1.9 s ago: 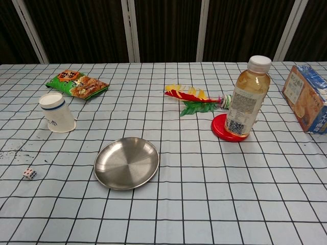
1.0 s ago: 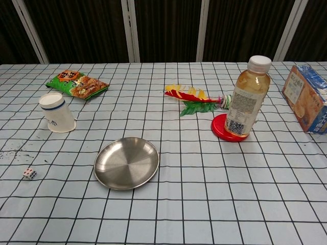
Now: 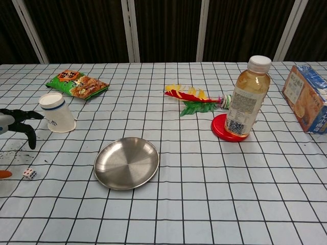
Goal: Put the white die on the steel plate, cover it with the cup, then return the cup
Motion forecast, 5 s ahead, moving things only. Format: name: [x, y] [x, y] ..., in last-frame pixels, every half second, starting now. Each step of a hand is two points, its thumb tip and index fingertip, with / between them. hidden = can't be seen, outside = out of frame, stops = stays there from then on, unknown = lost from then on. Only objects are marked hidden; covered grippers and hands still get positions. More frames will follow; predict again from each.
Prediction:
white die: [30, 174] [30, 174] [30, 174] [27, 176] [27, 175] [52, 158] [94, 147] [122, 155] [124, 161] stops
robot hand with orange thumb: [10, 174]/[33, 148] [19, 184]/[37, 162] [22, 185]/[36, 167] [22, 185]/[31, 170] [24, 182]/[31, 170] [49, 164]/[55, 152] [92, 152]/[98, 141] [115, 160]/[130, 133] [93, 144]/[123, 88] [55, 106]/[80, 52] [51, 111]/[72, 68]

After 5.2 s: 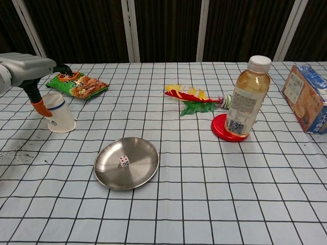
white paper cup with blue stripe: [58, 113] [58, 113] [58, 113] [59, 112] [64, 108] [82, 97] [119, 122] [127, 145] [125, 146] [129, 143] [126, 140]
round steel plate: [127, 163] [127, 163] [127, 163] [127, 163] [127, 163] [127, 163] [127, 163] [127, 163] [127, 163] [126, 161] [124, 156]
robot hand with orange thumb: [51, 115]/[72, 75] [48, 117]/[63, 86] [48, 113]/[61, 93] [53, 112]/[65, 94] [58, 107]/[68, 91] [74, 96]/[88, 79] [110, 120]/[130, 103] [119, 143]/[138, 126] [118, 146]/[137, 129] [122, 144]/[141, 128] [120, 143]/[138, 128]

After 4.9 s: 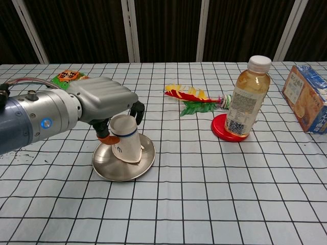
white paper cup with blue stripe: [126, 139] [125, 144] [116, 146] [115, 146] [115, 146] [115, 146] [115, 146] [116, 145] [118, 144] [120, 147] [123, 150]
robot hand with orange thumb: [119, 140]/[137, 124] [124, 156]/[142, 143] [116, 162]/[136, 145] [111, 155]/[140, 127] [99, 150]/[130, 118] [96, 147]/[123, 120] [102, 148]/[126, 124] [102, 145]/[123, 125] [105, 143]/[125, 123] [107, 145]/[126, 126] [110, 148]/[129, 129]

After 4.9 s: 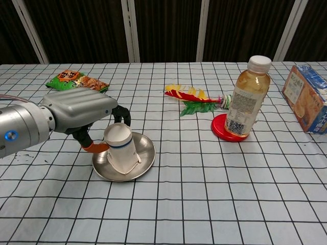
white paper cup with blue stripe: [122, 149] [130, 156] [122, 154] [125, 143] [137, 151] [135, 167] [133, 167] stops
round steel plate: [124, 156] [125, 160] [126, 163] [129, 154] [138, 160] [140, 170] stops
robot hand with orange thumb: [108, 146]/[127, 128] [117, 155]/[135, 133] [108, 152]/[128, 131] [113, 141]/[132, 122] [124, 149]/[143, 129] [120, 165]/[140, 142] [110, 145]/[124, 134] [114, 152]/[139, 128] [112, 156]/[139, 131] [115, 163]/[143, 141] [120, 168]/[145, 148]

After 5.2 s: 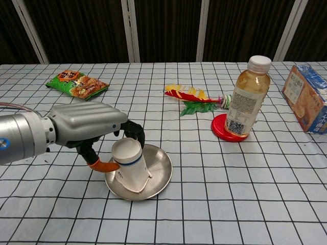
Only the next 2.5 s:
white paper cup with blue stripe: [131, 165] [131, 130] [66, 93] [63, 104] [65, 114] [65, 115]
robot hand with orange thumb: [119, 166]/[142, 148] [118, 131]/[140, 112] [55, 94]/[72, 74] [55, 105]/[68, 87] [54, 119]/[71, 96] [20, 123]/[47, 74]

